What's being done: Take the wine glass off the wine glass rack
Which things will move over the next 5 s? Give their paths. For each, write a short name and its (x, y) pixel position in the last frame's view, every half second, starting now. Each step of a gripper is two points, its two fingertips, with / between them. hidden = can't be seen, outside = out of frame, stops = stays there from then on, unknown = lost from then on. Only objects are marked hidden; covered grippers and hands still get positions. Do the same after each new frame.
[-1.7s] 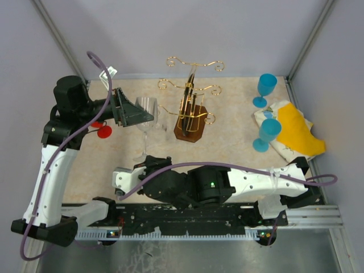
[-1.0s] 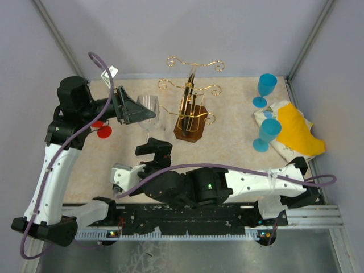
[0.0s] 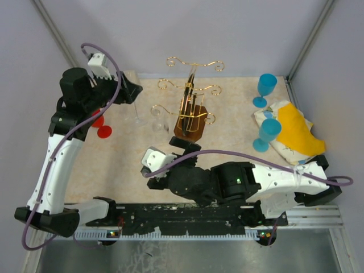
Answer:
clear wine glass: (133, 93) (116, 99) (116, 113) (116, 125) (116, 135) (118, 138) stops
robot's left gripper: (126, 85)/(141, 87) (105, 90)/(121, 90) (109, 113)/(124, 113) (112, 124)/(126, 124) (111, 126)/(127, 124) (111, 129)/(126, 127) (110, 130)/(129, 127) (107, 128)/(127, 125) (112, 122)/(131, 120) (110, 117)/(130, 116) (108, 118)/(128, 116)
robot's right gripper: (162, 165)/(177, 139) (172, 167)/(188, 142) (174, 164)/(190, 140) (175, 162)/(191, 139) (176, 158)/(194, 134) (181, 155)/(199, 130) (182, 153)/(200, 129) (179, 142)/(194, 130) (165, 136)/(174, 135) (160, 119)/(168, 122) (155, 115)/(162, 118)

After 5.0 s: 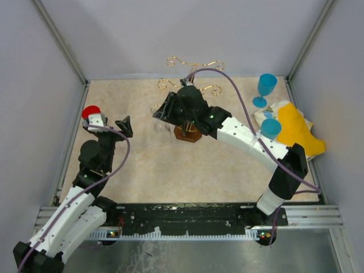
clear wine glass: (161, 124) (155, 121) (158, 123) (156, 121) (154, 120) (157, 122) stops
robot's right gripper: (155, 115)/(161, 117) (151, 112)/(157, 114) (153, 112)/(157, 114) (156, 107)/(160, 109) (154, 108)/(158, 109) (159, 108)/(163, 110) (159, 111)/(164, 113) (156, 111)/(160, 113) (155, 110)/(159, 111) (154, 108)/(157, 109) (154, 106)/(157, 107)

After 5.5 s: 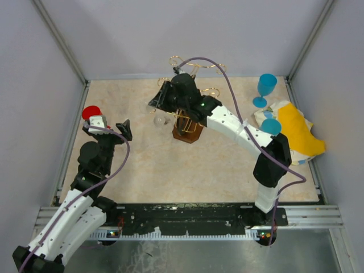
clear wine glass: (158, 117) (158, 116) (159, 115) (159, 113) (160, 110) (165, 112) (171, 118) (174, 134) (193, 141) (217, 144) (224, 152)
robot's left gripper: (107, 121)/(128, 120) (107, 121)/(128, 120) (108, 122)/(129, 121) (109, 121)/(130, 120) (109, 120)/(129, 119) (108, 120)/(129, 119) (110, 115)/(131, 113) (114, 119)/(133, 117) (117, 122)/(136, 118) (114, 121)/(134, 117) (112, 121)/(133, 117)
robot's right gripper: (150, 103)/(153, 104) (147, 102)/(151, 103) (148, 102)/(149, 102) (155, 98)/(155, 98) (152, 96)/(152, 96) (161, 93)/(161, 93) (169, 102)/(169, 102) (168, 114)/(168, 114) (170, 159)/(170, 159) (193, 163)/(193, 162) (201, 165)/(201, 165)

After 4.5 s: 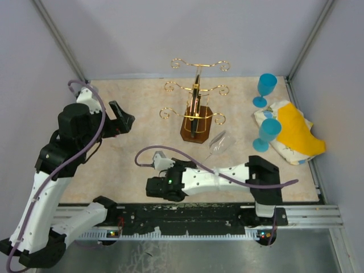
clear wine glass: (219, 144) (223, 152) (211, 161) (197, 164) (184, 157) (174, 151) (167, 147) (162, 144) (161, 142) (158, 141) (152, 143)
robot's left gripper: (113, 121)/(133, 117) (112, 121)/(133, 117) (126, 114)/(145, 117) (151, 129)/(160, 142) (159, 142)/(162, 159) (157, 136)/(165, 152) (157, 133)/(167, 148) (163, 135)/(171, 150) (165, 137)/(172, 149) (160, 133)/(170, 143) (149, 137)/(162, 144)
robot's right gripper: (194, 161)/(194, 161) (201, 165)/(202, 165) (189, 177)/(190, 177) (179, 185)/(179, 185) (168, 181)/(168, 180) (163, 177)/(163, 176) (154, 173)/(154, 173) (150, 172)/(150, 172) (150, 172)/(149, 172) (165, 179)/(164, 164) (198, 170)/(207, 153)

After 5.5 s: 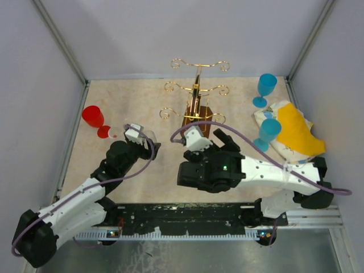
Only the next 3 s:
robot's left gripper: (146, 138)/(160, 143) (142, 132)/(157, 135) (141, 131)/(158, 134) (141, 131)/(161, 134) (138, 130)/(158, 133) (134, 102)/(157, 102) (122, 93)/(142, 90)
robot's right gripper: (209, 149)/(229, 136) (215, 142)/(239, 131) (222, 137)/(248, 128) (224, 136)/(250, 127) (220, 134)/(246, 125) (229, 103)/(253, 106) (228, 92)/(249, 98)

